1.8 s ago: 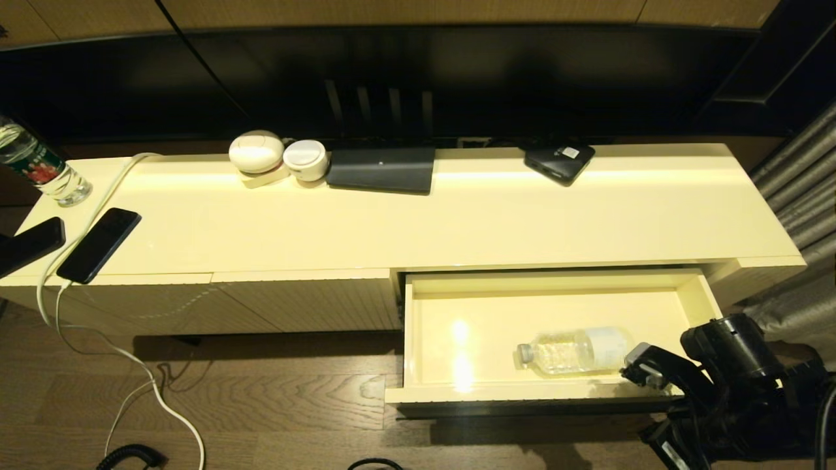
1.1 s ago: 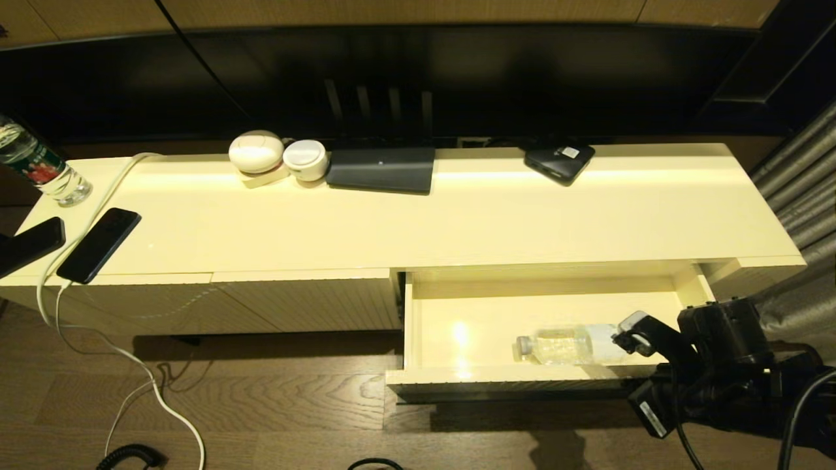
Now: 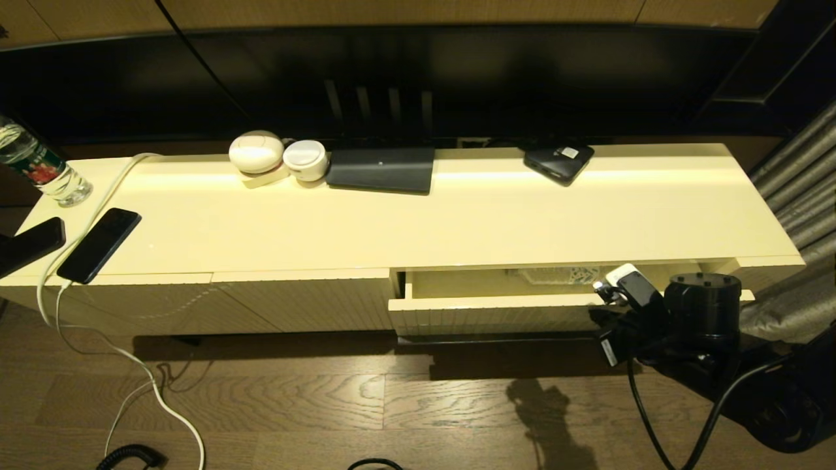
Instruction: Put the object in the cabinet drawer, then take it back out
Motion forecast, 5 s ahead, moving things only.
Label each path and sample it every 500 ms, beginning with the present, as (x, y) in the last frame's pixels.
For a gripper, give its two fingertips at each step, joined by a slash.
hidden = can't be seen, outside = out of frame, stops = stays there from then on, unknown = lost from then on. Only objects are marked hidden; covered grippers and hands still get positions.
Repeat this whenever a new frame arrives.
robot's right gripper: (592, 311)/(593, 310) (582, 292)/(583, 292) (578, 287)/(579, 287) (577, 284)/(579, 284) (591, 289)/(592, 289) (642, 327)/(643, 326) (651, 395)/(652, 394) (606, 382)/(605, 380) (590, 391)/(590, 390) (588, 393)/(588, 388) (596, 404)/(592, 361)

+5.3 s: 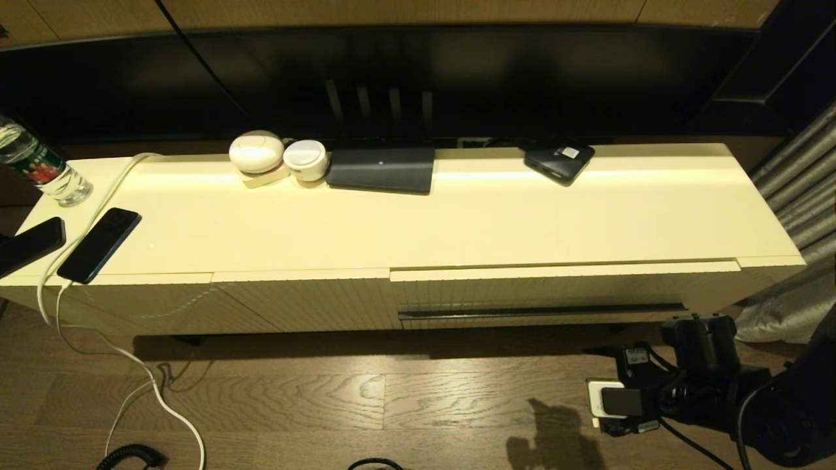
clear plastic bottle with white label: hidden hidden hidden hidden hidden hidden hidden hidden (559, 266) (564, 290) (565, 294)
robot's right gripper: (591, 406)/(586, 353) (584, 400)/(578, 344) (577, 387)/(572, 332) (574, 379)/(571, 325) (571, 370)/(568, 317) (567, 359)/(566, 308) (567, 359)/(566, 308) (567, 368)/(566, 316) (575, 389)/(570, 335) (589, 420)/(578, 360) (606, 407)/(597, 343)

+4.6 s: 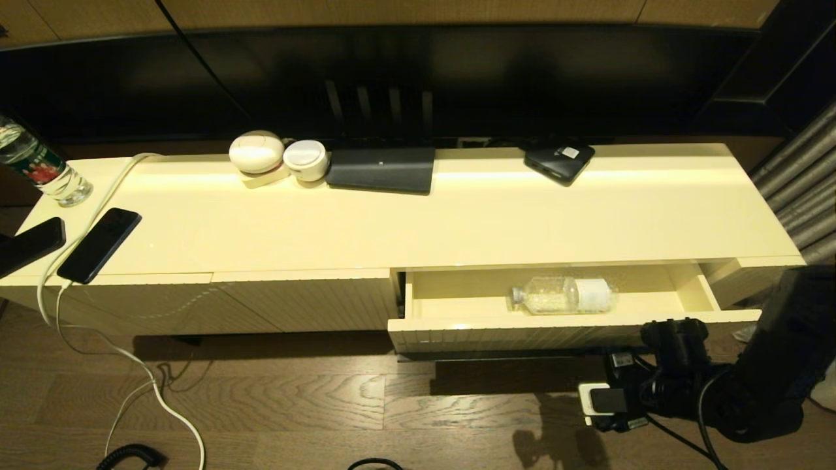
clear plastic bottle with white label: (566, 295) (565, 293) (564, 291) (562, 285) (565, 291) (566, 293) (566, 292) (566, 291) (569, 319) (573, 348) (574, 356)
cream cabinet drawer: (566, 309) (566, 309) (566, 309) (566, 309) (566, 309) (566, 312) (567, 315) (568, 318) (570, 328) (572, 339) (572, 341)
robot's right gripper: (591, 418)/(580, 358) (614, 404)/(607, 338) (681, 397)/(687, 367) (691, 376)/(692, 375) (628, 316)/(629, 316) (596, 301)/(598, 301) (586, 297)/(587, 297) (598, 331)/(599, 332) (606, 366)/(607, 366) (611, 393)/(613, 393) (614, 401)/(615, 401)

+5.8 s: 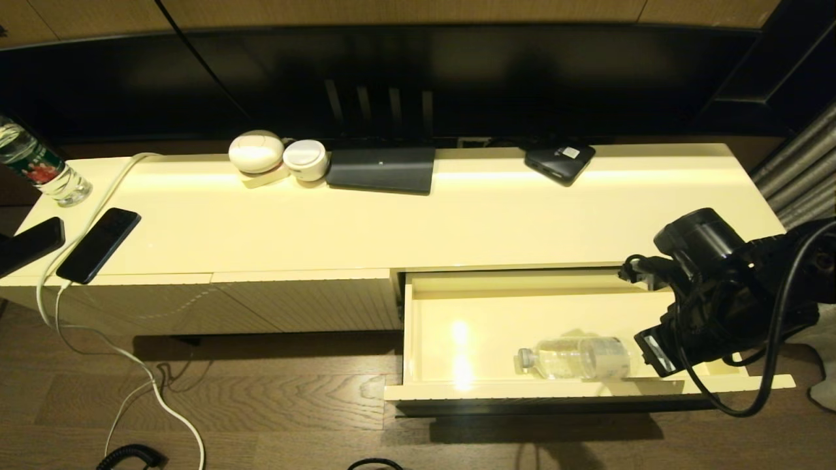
robot's right gripper: (647, 362)/(649, 361) (659, 351)/(660, 350) (630, 355)/(629, 354) (626, 356)/(626, 354) (631, 369)/(625, 350) (623, 375)/(609, 327) (623, 383)/(603, 326) (618, 385)/(597, 327) (615, 383)/(594, 324) (612, 376)/(591, 317) (607, 374)/(586, 317)

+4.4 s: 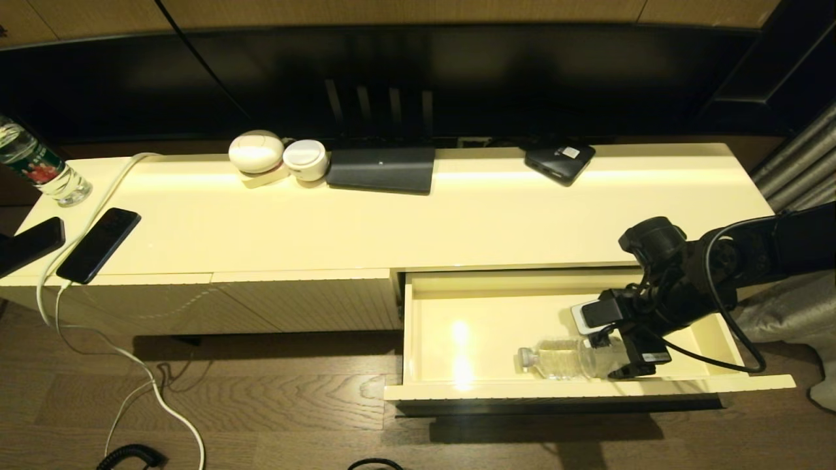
robot's right gripper: (612, 377)/(591, 318) (609, 374)/(587, 317) (599, 372)/(577, 316) (594, 376)/(572, 321) (587, 375)/(566, 320) (583, 374)/(563, 320) (578, 374)/(560, 321) (573, 374)/(556, 320) (573, 375)/(556, 322) (567, 361)/(558, 331) (567, 360)/(559, 333)

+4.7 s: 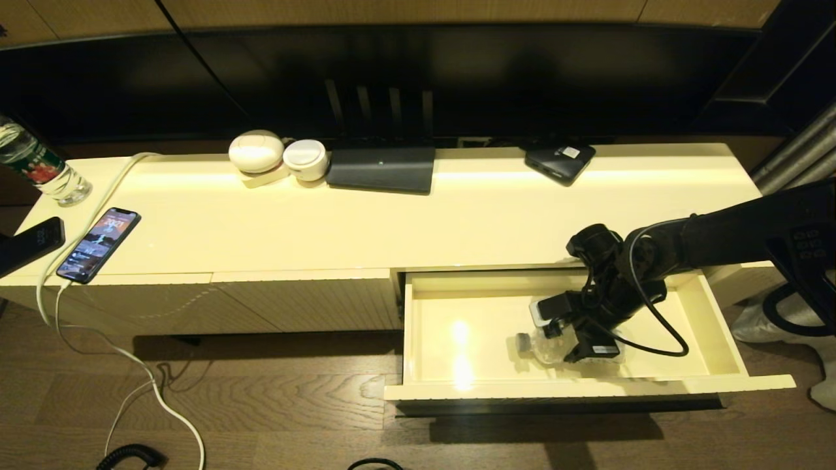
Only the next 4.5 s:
clear plastic bottle with white label: (573, 343) (574, 343) (577, 342) (596, 326) (625, 278) (639, 193) (628, 181) (617, 168) (607, 163) (600, 166)
robot's right gripper: (567, 360)/(558, 333) (568, 360)/(560, 333) (570, 360)/(562, 333) (585, 341)/(579, 312) (615, 304)/(614, 271) (623, 166)/(655, 148) (628, 116)/(666, 119) (615, 121)/(648, 130) (592, 152)/(624, 157) (584, 154)/(617, 158)

